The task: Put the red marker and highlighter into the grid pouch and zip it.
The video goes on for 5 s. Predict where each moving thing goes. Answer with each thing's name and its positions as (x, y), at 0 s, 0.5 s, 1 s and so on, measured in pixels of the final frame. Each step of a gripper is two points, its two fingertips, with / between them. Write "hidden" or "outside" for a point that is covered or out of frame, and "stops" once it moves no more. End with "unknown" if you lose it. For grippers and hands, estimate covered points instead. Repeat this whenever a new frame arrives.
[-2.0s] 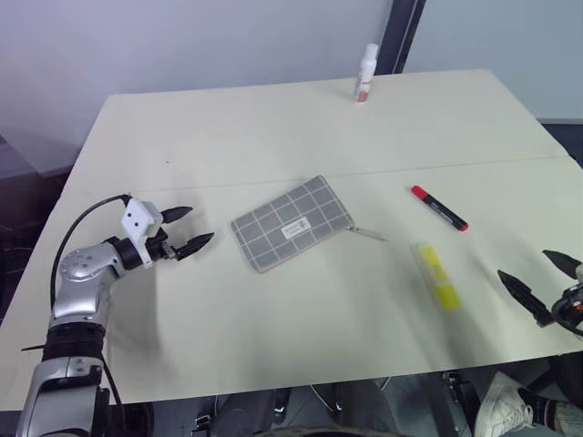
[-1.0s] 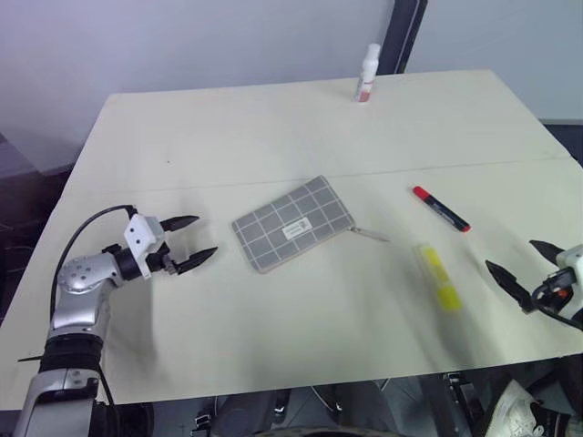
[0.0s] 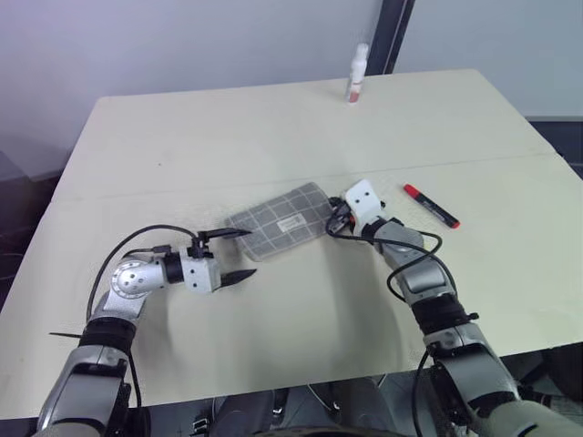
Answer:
gray grid zipper pouch: (281, 221) (281, 219) (282, 212) (284, 210) (291, 208) (301, 204) (306, 202) (309, 203) (312, 204) (315, 204) (324, 208)
yellow highlighter: (428, 271) (424, 271) (424, 271) (424, 271) (424, 271) (424, 271) (425, 272) (427, 273) (429, 274) (426, 263) (388, 236)
left gripper: (252, 232)/(257, 269) (277, 231)/(277, 251) (276, 228)/(271, 236) (275, 227)/(271, 235) (281, 224)/(278, 232) (292, 219)/(289, 227) (296, 216)/(292, 225) (299, 217)/(294, 226) (301, 217)/(296, 226) (304, 218)/(299, 227) (312, 221)/(306, 230)
right gripper: (326, 204)/(331, 197) (326, 204)/(335, 196) (329, 204)/(353, 188) (333, 229)/(351, 215) (312, 227)/(319, 222) (284, 233)/(288, 228) (293, 241)/(300, 236) (345, 262)/(362, 258) (397, 284)/(423, 279) (419, 271)/(436, 268) (383, 248)/(400, 239)

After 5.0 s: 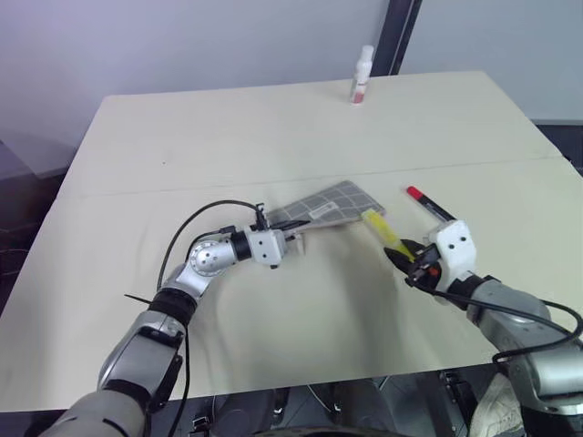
gray grid zipper pouch: (324, 208) (321, 209) (321, 214) (328, 221) (325, 229) (327, 232) (324, 225) (325, 224) (325, 222) (329, 222) (332, 224)
yellow highlighter: (388, 236) (388, 242) (386, 241) (375, 243) (350, 242) (348, 239) hidden hidden hidden hidden hidden
red-capped black marker: (433, 208) (433, 208) (433, 208) (433, 208) (433, 208) (433, 208) (433, 208) (433, 208) (412, 195) (397, 233) (357, 239)
left gripper: (312, 221)/(306, 230) (309, 223)/(303, 232) (308, 228)/(303, 236) (314, 229)/(310, 238) (313, 235)/(309, 243) (314, 232)/(310, 240) (305, 229)/(302, 236) (306, 230)/(303, 237) (306, 229)/(303, 236) (309, 229)/(306, 236) (318, 232)/(314, 239)
right gripper: (383, 248)/(400, 239) (383, 254)/(398, 245) (381, 252)/(395, 241) (369, 249)/(379, 235) (341, 250)/(354, 234) (346, 245)/(371, 219) (399, 218)/(438, 189) (423, 217)/(443, 208) (415, 212)/(428, 203) (405, 247)/(414, 235) (362, 243)/(369, 234)

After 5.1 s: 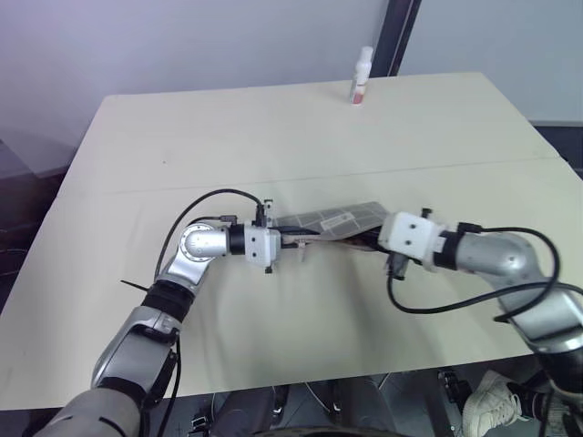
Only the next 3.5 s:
gray grid zipper pouch: (332, 225) (339, 225) (343, 223) (345, 215) (346, 215) (347, 217) (346, 223) (347, 223)
left gripper: (321, 233)/(316, 240) (321, 232)/(317, 239) (328, 229)/(324, 236) (337, 224)/(332, 231) (339, 225)/(333, 232) (333, 223)/(329, 233) (297, 209)/(305, 235) (263, 192)/(277, 221)
right gripper: (352, 239)/(358, 231) (355, 237)/(372, 201) (341, 240)/(365, 209) (317, 249)/(343, 237) (331, 247)/(345, 240) (351, 250)/(359, 245) (397, 276)/(419, 260) (427, 290)/(457, 268)

